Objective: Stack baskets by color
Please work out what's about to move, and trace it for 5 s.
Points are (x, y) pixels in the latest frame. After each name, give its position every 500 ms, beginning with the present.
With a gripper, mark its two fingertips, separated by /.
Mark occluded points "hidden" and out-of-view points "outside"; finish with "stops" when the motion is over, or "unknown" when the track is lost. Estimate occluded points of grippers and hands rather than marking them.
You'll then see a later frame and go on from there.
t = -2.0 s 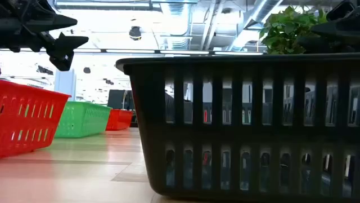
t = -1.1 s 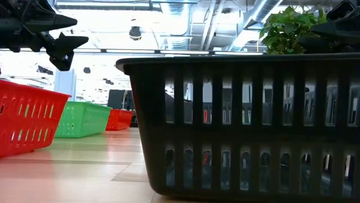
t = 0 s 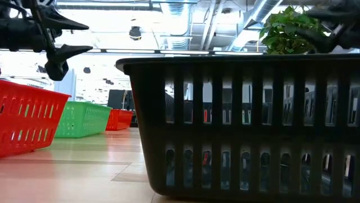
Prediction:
robot's left gripper: (93, 48)/(89, 31) (94, 54)/(94, 38) (92, 1)/outside outside (78, 35)/(90, 25) (78, 57)/(90, 45) (79, 59)/(91, 46) (79, 59)/(91, 46) (79, 59)/(91, 47) (80, 59)/(92, 47) (84, 63)/(97, 51)
robot's right gripper: (305, 10)/(293, 28) (287, 22)/(282, 38) outside (270, 20)/(277, 27) (295, 59)/(313, 60) (280, 59)/(300, 69) (218, 89)/(234, 98) (198, 110)/(213, 117) (203, 121)/(204, 122) (236, 67)/(237, 67) (339, 51)/(340, 52)

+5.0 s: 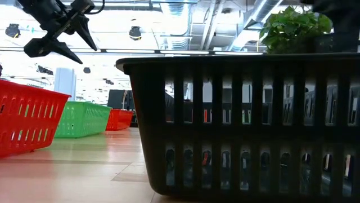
green plastic basket: (228, 115) (228, 115) (228, 115) (228, 115) (228, 115) (228, 115) (228, 115) (228, 115) (224, 111) (194, 74) (163, 43)
robot's left gripper: (84, 63)/(97, 51) (88, 63)/(100, 51) (88, 63)/(100, 51) (88, 63)/(100, 51) (88, 63)/(100, 51) (88, 63)/(100, 51) (88, 63)/(100, 51) (88, 63)/(100, 51) (88, 63)/(100, 51) (90, 60)/(102, 47) (96, 48)/(106, 33)
robot's right gripper: (339, 51)/(340, 52) (327, 91)/(329, 92) (326, 101)/(330, 103) (329, 107)/(344, 111) (297, 58)/(313, 65) (246, 77)/(258, 78) (242, 109)/(252, 106) (248, 121)/(255, 118) (245, 116)/(245, 116) (206, 69)/(207, 69) (194, 51)/(194, 51)

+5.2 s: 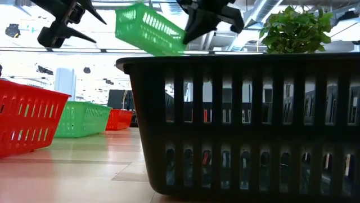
green plastic basket: (151, 32) (118, 42) (78, 61) (80, 75) (82, 82) (80, 81) (82, 90) (84, 110) (84, 114) stops
green plastic basket: (76, 119) (76, 119) (76, 119) (76, 119) (77, 119) (80, 119) (83, 120) stops
robot's left gripper: (97, 42)/(107, 26) (97, 7)/outside (96, 6)/outside (96, 6)/outside (96, 7)/outside (96, 7)/outside (96, 8)/outside (96, 8)/outside (95, 16)/outside (82, 66)/(95, 57) (76, 79)/(91, 73)
robot's right gripper: (182, 41)/(182, 41) (155, 57)/(154, 57) (122, 72)/(122, 72) (122, 81)/(122, 81) (122, 83)/(121, 83) (122, 86)/(122, 86) (123, 96)/(122, 95) (126, 98)/(123, 95) (126, 81)/(117, 73) (144, 35)/(148, 39) (134, 69)/(141, 76)

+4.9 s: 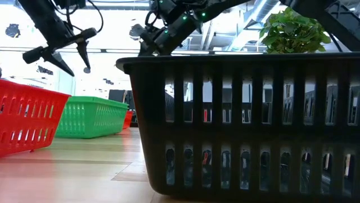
red plastic basket: (115, 120) (115, 120) (122, 120) (133, 112) (143, 83) (150, 61) (153, 56) (159, 54) (169, 59) (180, 65) (193, 61)
robot's left gripper: (75, 76)/(89, 70) (84, 101)/(98, 98) (103, 117)/(116, 113) (119, 116)/(119, 116) (130, 84)/(130, 84) (137, 66)/(137, 66) (144, 58)/(144, 58) (147, 55)/(147, 55) (150, 54)/(155, 49) (145, 35)/(154, 19) (123, 17)/outside
robot's right gripper: (133, 68)/(140, 75) (145, 36)/(151, 44) (169, 18)/(175, 25) (182, 40)/(189, 44) (167, 46)/(178, 54) (162, 38)/(173, 48) (165, 42)/(175, 50) (172, 48)/(173, 49) (173, 49)/(173, 49) (187, 63)/(188, 63) (182, 58)/(182, 58)

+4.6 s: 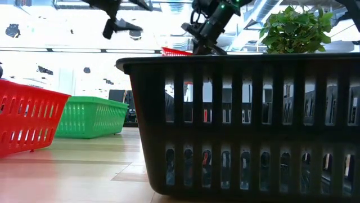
red plastic basket: (181, 65) (195, 60) (208, 55) (190, 80) (185, 81) (188, 83) (193, 86) (193, 88) (193, 88) (196, 102) (197, 117)
robot's left gripper: (142, 29)/(150, 11) (122, 16)/outside (123, 18)/outside (122, 19)/(130, 1) (121, 20)/(129, 3) stops
robot's right gripper: (187, 63)/(187, 63) (184, 60)/(184, 61) (214, 55)/(214, 56) (200, 76)/(200, 77) (195, 75)/(196, 76) (195, 82)/(196, 83) (198, 87)/(200, 88) (196, 86)/(201, 89) (196, 83)/(197, 84) (200, 92)/(204, 96) (201, 95)/(206, 98)

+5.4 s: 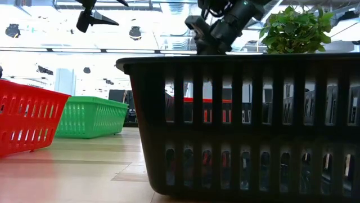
robot's right gripper: (189, 72)/(193, 76) (180, 77)/(183, 82) (182, 101)/(186, 105) (193, 110)/(198, 112) (198, 109)/(202, 111) (213, 51)/(216, 54) outside outside outside outside outside

